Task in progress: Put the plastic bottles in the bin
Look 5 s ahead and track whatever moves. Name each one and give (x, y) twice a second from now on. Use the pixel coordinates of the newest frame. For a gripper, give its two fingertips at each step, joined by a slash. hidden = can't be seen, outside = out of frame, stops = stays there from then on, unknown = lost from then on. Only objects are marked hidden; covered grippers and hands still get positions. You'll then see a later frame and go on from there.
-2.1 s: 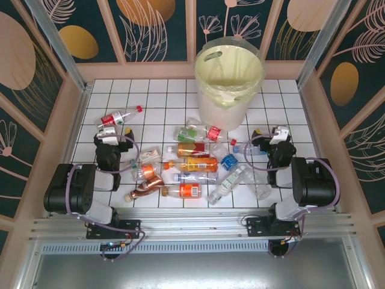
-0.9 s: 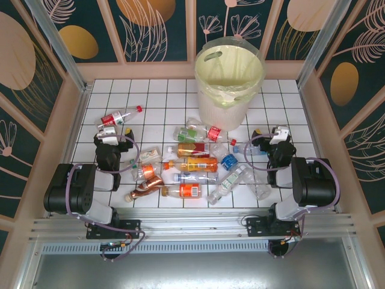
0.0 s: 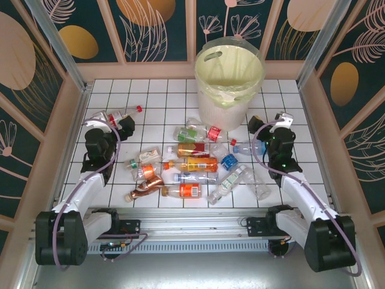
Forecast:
clear bottle with blue label and white cap: (225, 158) (225, 158) (225, 158) (225, 158) (225, 158) (224, 157) (224, 157) (224, 157) (223, 154) (220, 142) (213, 114)
robot's left gripper: (109, 122)/(128, 116) (136, 127)/(149, 125) (140, 124)/(150, 126) (141, 124)/(151, 125) (144, 122)/(155, 124) (147, 123)/(158, 124) (149, 123)/(159, 125) (148, 123)/(159, 125) (148, 123)/(159, 125) (148, 121)/(158, 123) (147, 104)/(157, 111)
robot's right gripper: (256, 117)/(276, 123) (230, 137)/(248, 139) (221, 157)/(236, 156) (222, 160)/(238, 159) (222, 159)/(237, 156) (220, 160)/(235, 156) (220, 160)/(235, 156) (220, 160)/(234, 155) (220, 155)/(233, 150) (217, 146)/(230, 140) (205, 119)/(218, 112)

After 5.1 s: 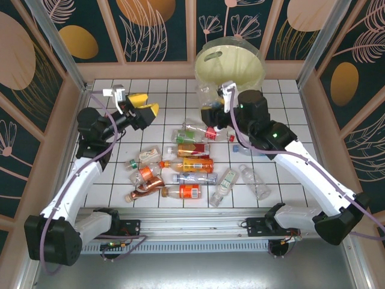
clear bottle with blue label and white cap: (212, 107) (229, 69) (239, 49) (238, 59) hidden hidden hidden hidden hidden hidden hidden
robot's left gripper: (147, 96)/(157, 105) (155, 79)/(164, 90) (175, 88)/(183, 98) (182, 94)/(192, 104) (181, 100)/(192, 108) (180, 103)/(192, 111) (177, 107)/(190, 116) (168, 119)/(182, 129) (158, 133)/(174, 141) (149, 138)/(166, 146) (148, 145)/(164, 156)
robot's right gripper: (203, 109)/(217, 103) (220, 68)/(236, 65) (233, 45)/(248, 44) (230, 61)/(244, 61) (228, 69)/(242, 69) (227, 73)/(243, 73) (227, 72)/(244, 71) (231, 70)/(250, 67) (206, 127)/(220, 117) (194, 167)/(204, 157) (186, 188)/(194, 177)

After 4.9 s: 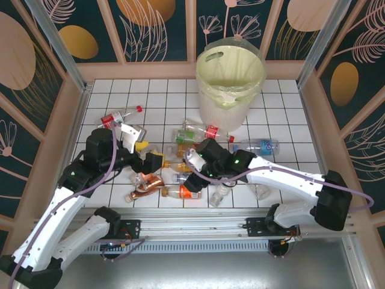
bottle with orange label and gold cap: (183, 191) (183, 191) (182, 191) (181, 193) (181, 194) (181, 194) (182, 183) (192, 149) (210, 101) (228, 61) (230, 67)
robot's left gripper: (149, 144)/(164, 155) (143, 145)/(159, 158) (132, 140)/(151, 154) (133, 136)/(152, 150) (136, 133)/(155, 146) (138, 131)/(156, 145) (142, 129)/(158, 144) (150, 128)/(164, 144) (161, 122)/(170, 137) (161, 119)/(171, 132) (157, 124)/(171, 134)
robot's right gripper: (186, 184)/(194, 173) (186, 195)/(192, 182) (185, 199)/(191, 186) (186, 202)/(191, 188) (185, 203)/(191, 189) (186, 203)/(190, 190) (183, 195)/(188, 183) (192, 164)/(202, 155) (205, 111)/(217, 104) (224, 66)/(238, 63) (231, 61)/(244, 60)

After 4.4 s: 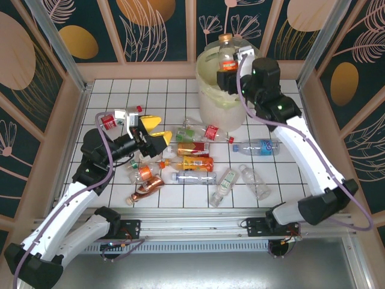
bottle with orange label and gold cap: (227, 60) (229, 66) (231, 71) hidden hidden hidden hidden hidden hidden hidden hidden
brown coffee bottle: (147, 188) (147, 188) (147, 188) (147, 188) (147, 188) (147, 188) (147, 189) (148, 191) (150, 193) (153, 196) (159, 188)
robot's left gripper: (161, 119)/(171, 132) (158, 123)/(171, 134) (153, 130)/(169, 139) (152, 132)/(168, 141) (148, 139)/(166, 145) (141, 158)/(159, 159) (139, 176)/(158, 178) (144, 183)/(161, 188) (148, 184)/(163, 189) (151, 185)/(165, 189) (159, 178)/(170, 181)
robot's right gripper: (220, 72)/(234, 68) (232, 59)/(245, 58) (227, 73)/(241, 72) (227, 74)/(241, 72) (228, 73)/(243, 72) (215, 100)/(230, 94) (206, 129)/(218, 121) (202, 138)/(213, 130) (201, 140)/(212, 132) stops

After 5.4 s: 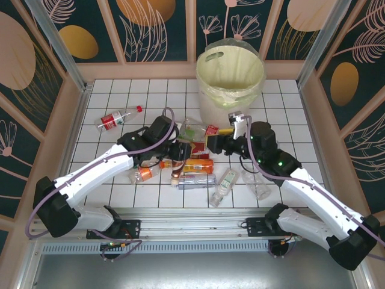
brown coffee bottle: (179, 161) (195, 138) (203, 131) (205, 129) (205, 125) (204, 111) (212, 100) (228, 66) (226, 60) (230, 67) hidden
robot's left gripper: (177, 150)/(188, 152) (193, 128)/(201, 128) (200, 121)/(207, 120) (203, 119)/(210, 118) (201, 116)/(212, 114) (185, 80)/(202, 81) (167, 119)/(181, 133) (165, 126)/(179, 142) (165, 125)/(179, 141) (167, 126)/(182, 142) (168, 126)/(183, 142)
robot's right gripper: (206, 137)/(219, 132) (205, 148)/(214, 141) (200, 148)/(210, 144) (200, 143)/(207, 141) (201, 142)/(206, 140) (199, 130)/(204, 128) (207, 114)/(214, 112) (221, 80)/(229, 80) (221, 73)/(230, 72) (227, 81)/(237, 80) (225, 79)/(238, 78)

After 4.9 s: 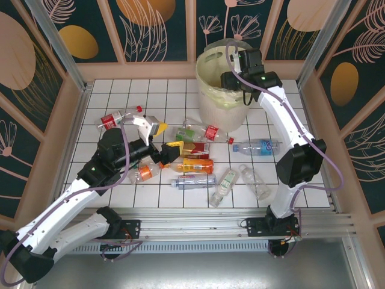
clear unlabelled bottle: (256, 183) (256, 183) (256, 183) (256, 183) (256, 183) (254, 183) (251, 182) (249, 181) (247, 181) (244, 169) (238, 146)
robot's left gripper: (168, 126)/(183, 142) (169, 128)/(184, 143) (171, 139)/(185, 152) (176, 145)/(188, 159) (172, 143)/(183, 159) stops
robot's right gripper: (225, 80)/(238, 79) (230, 74)/(244, 73) (231, 106)/(246, 105) (236, 145)/(252, 148) (242, 160)/(259, 164) (244, 171)/(261, 175) (241, 174)/(259, 177) (239, 176)/(256, 178) (238, 178)/(254, 179) (239, 169)/(252, 171) (230, 141)/(243, 142)

